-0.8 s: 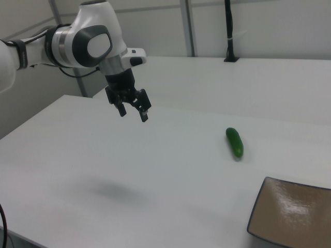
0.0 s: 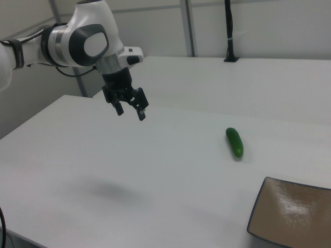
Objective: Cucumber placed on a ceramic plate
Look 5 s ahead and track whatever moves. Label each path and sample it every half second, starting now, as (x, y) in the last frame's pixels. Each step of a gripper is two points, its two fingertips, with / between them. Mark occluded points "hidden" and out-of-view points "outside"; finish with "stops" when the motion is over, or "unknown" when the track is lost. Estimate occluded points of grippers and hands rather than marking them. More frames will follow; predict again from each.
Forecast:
green cucumber: (235, 142) (235, 142) (235, 142) (235, 142) (237, 141) (240, 139) (249, 132) (263, 126) (268, 147) (272, 168) (290, 198)
gripper: (143, 119)/(123, 115) (166, 114)/(143, 114) (212, 123)/(186, 128) (239, 135)/(215, 141) (252, 146)/(229, 152) (250, 150)/(238, 153) (251, 149)/(240, 151) (273, 133)/(262, 135) (283, 160)/(269, 160) (286, 186)/(271, 186) (293, 194)/(268, 194)

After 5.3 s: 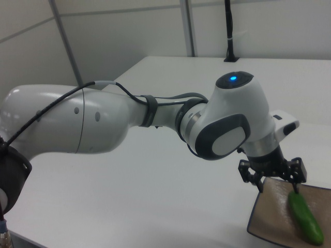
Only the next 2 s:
green cucumber: (305, 219) (303, 218) (300, 218) (296, 219) (292, 220)
gripper: (297, 190)/(264, 190) (262, 156)/(230, 150) (198, 123)/(172, 114) (145, 111)/(122, 107) (129, 116)/(107, 113)

